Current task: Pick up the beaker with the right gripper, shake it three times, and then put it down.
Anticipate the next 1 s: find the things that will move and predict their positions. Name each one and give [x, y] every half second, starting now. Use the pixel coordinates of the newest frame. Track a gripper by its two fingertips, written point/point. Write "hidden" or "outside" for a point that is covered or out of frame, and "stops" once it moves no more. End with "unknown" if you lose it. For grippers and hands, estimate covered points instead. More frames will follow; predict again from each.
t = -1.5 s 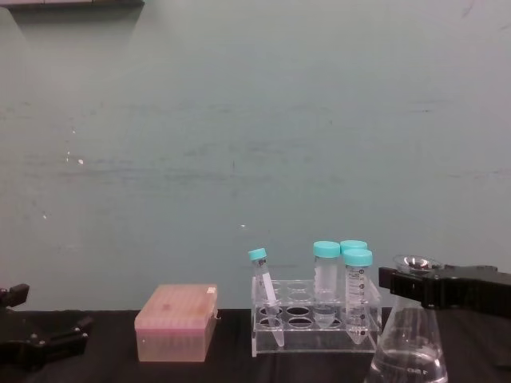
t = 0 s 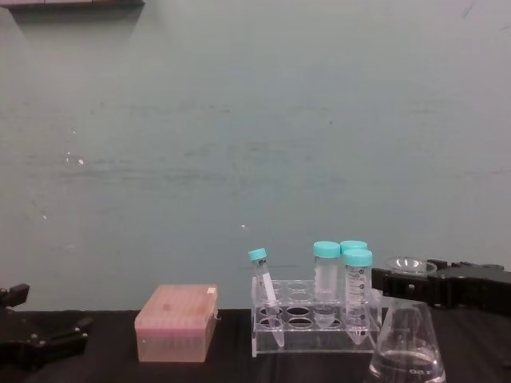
robot's right gripper: [392, 254]/[444, 244] [401, 243]/[453, 234] [448, 163]/[506, 162]

